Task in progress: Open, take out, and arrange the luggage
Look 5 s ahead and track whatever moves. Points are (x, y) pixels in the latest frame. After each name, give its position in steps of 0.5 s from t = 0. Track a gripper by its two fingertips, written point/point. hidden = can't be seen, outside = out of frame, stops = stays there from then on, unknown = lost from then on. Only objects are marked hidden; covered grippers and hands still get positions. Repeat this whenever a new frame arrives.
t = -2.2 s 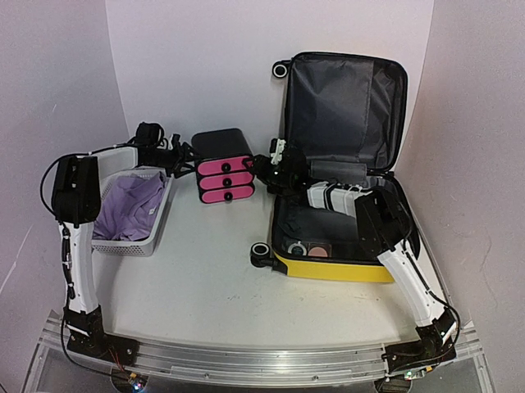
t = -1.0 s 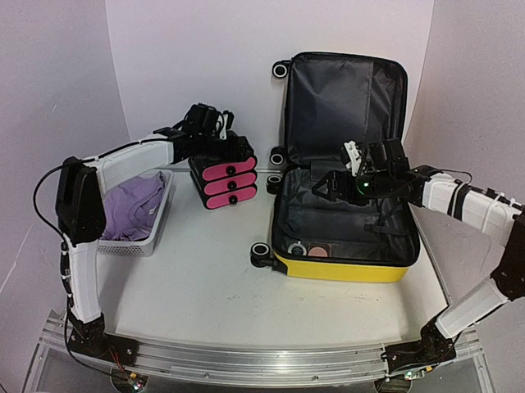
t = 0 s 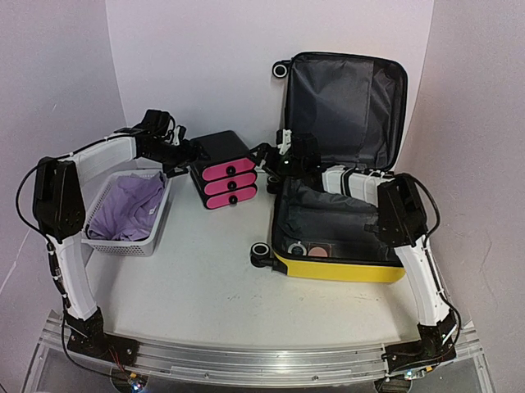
black and pink drawer organizer: (223, 170) (223, 169) (222, 169) (218, 170) (213, 171) (213, 172) (216, 176) (217, 185) stops
robot's left gripper: (188, 171)/(209, 159) (185, 173)/(206, 161) (188, 166)/(206, 151) (182, 171)/(199, 155) (180, 173)/(195, 159) (183, 173)/(195, 161) (188, 178)/(200, 167) (192, 207)/(207, 196) (189, 202)/(207, 192) (206, 197)/(225, 192) (213, 194)/(224, 191)
robot's right gripper: (247, 155)/(263, 168) (239, 161)/(257, 172) (237, 154)/(254, 164) (230, 160)/(245, 167) (222, 161)/(237, 175) (228, 159)/(239, 170) (239, 163)/(248, 170) (216, 205)/(225, 213) (251, 173)/(273, 180) (317, 186)/(343, 189) (329, 194)/(357, 192)

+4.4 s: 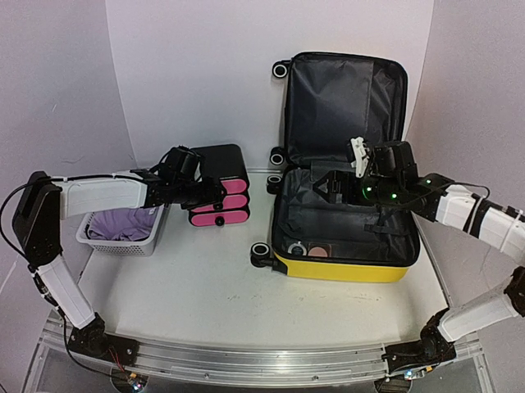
robot's left gripper: (206, 198)/(225, 193) (213, 195)/(224, 191) (213, 202)/(221, 200) (209, 228)/(218, 226) (193, 233)/(214, 230) (163, 212)/(187, 202) (159, 220)/(182, 204) stops
robot's right gripper: (315, 186)/(341, 189) (329, 193)/(357, 192) (330, 221)/(358, 212) (320, 227)/(345, 215) (312, 227)/(336, 217) (309, 238)/(330, 228) (292, 253)/(312, 243) (293, 256)/(309, 243) (288, 261)/(304, 249) (304, 247)/(318, 239) (282, 247)/(303, 235)

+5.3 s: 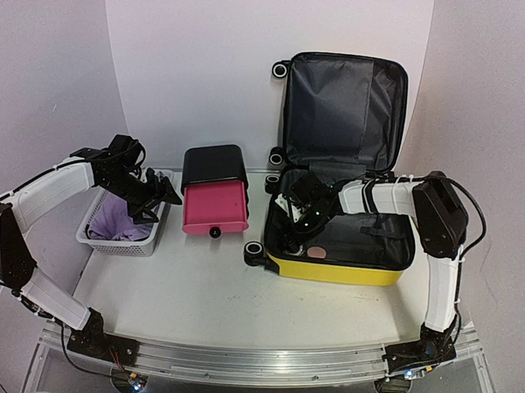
robot's left gripper: (159, 219)/(181, 203) (157, 216)/(179, 200) (155, 218)/(177, 201) (155, 218)/(177, 201) (154, 220)/(176, 203) (152, 218)/(175, 201) (160, 207)/(180, 191) (170, 195)/(187, 194) (173, 223)/(194, 222) (179, 228)/(200, 230) (178, 228)/(198, 232)
robot's right gripper: (282, 247)/(300, 235) (289, 244)/(304, 233) (292, 249)/(312, 236) (287, 258)/(308, 245) (293, 260)/(309, 251) (298, 235)/(316, 225) (283, 201)/(300, 192) (222, 189)/(238, 180) (206, 198)/(222, 189) (202, 202)/(218, 192) (205, 203)/(221, 193)

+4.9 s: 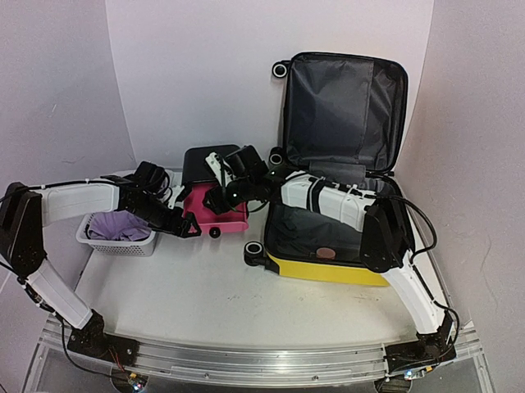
round silver and blue jar: hidden (214, 210) (214, 210) (214, 210) (214, 197) (213, 185) (213, 187) hidden hidden hidden hidden
robot's left gripper: (178, 229)/(199, 233) (178, 217)/(199, 219) (179, 200)/(202, 201) (172, 210)/(194, 205) (167, 215)/(188, 209) (184, 215)/(194, 210) (205, 196)/(205, 196) (209, 179)/(212, 179) (198, 195)/(218, 192) (206, 202)/(219, 200) (207, 201)/(219, 199)
robot's right gripper: (205, 204)/(221, 194) (202, 198)/(228, 183) (225, 211)/(244, 189) (233, 226)/(247, 207) (231, 206)/(243, 195) (224, 177)/(242, 167) (269, 181)/(301, 166) (312, 197)/(346, 182) (314, 200)/(348, 186) (319, 213)/(353, 199) (331, 209)/(366, 197)

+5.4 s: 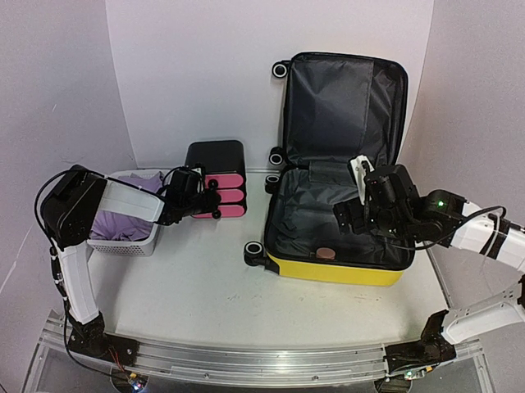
round pink makeup puff: (326, 253) (326, 253) (326, 253) (326, 253) (326, 253) (326, 253) (326, 253) (330, 253) (331, 244) (298, 219) (242, 207)
robot's left gripper: (210, 200)/(218, 198) (206, 209)/(214, 208) (203, 217)/(211, 215) (199, 223)/(215, 220) (194, 226)/(216, 224) (179, 203)/(209, 199) (168, 208)/(200, 211) (158, 204)/(189, 206) (145, 197)/(178, 196) (142, 215)/(173, 210) (151, 224)/(175, 215)
robot's right gripper: (335, 210)/(370, 198) (330, 215)/(364, 202) (322, 221)/(355, 207) (322, 221)/(353, 210) (316, 228)/(343, 223) (316, 237)/(342, 236) (314, 255)/(342, 250) (315, 259)/(337, 252) (325, 249)/(341, 243) (291, 216)/(307, 213) (224, 205)/(239, 200)

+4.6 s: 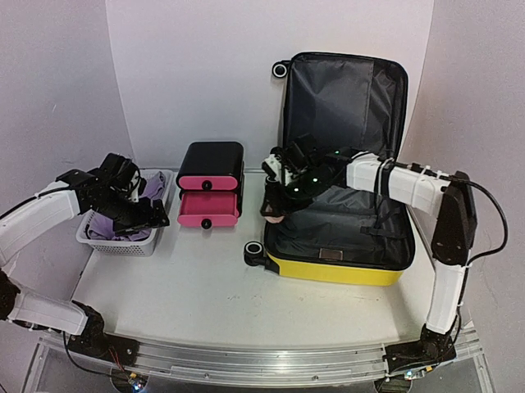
round pink makeup puff: (274, 214) (230, 204) hidden hidden (222, 210) (222, 210) (222, 209) hidden hidden hidden hidden
robot's left gripper: (140, 230)/(169, 223) (154, 230)/(177, 221) (156, 231)/(177, 221) (157, 230)/(177, 220) (157, 229)/(176, 219) (157, 229)/(176, 218) (155, 226)/(174, 215) (154, 225)/(173, 214) (154, 225)/(172, 213) (154, 224)/(171, 213) (191, 223)/(202, 223)
robot's right gripper: (263, 213)/(278, 208) (224, 201)/(239, 195) (220, 197)/(235, 192) (215, 202)/(232, 195) (216, 206)/(238, 197) (226, 221)/(252, 205) (227, 218)/(254, 203) (227, 203)/(255, 193) (225, 191)/(254, 184) (224, 199)/(252, 191) (303, 170)/(336, 162)

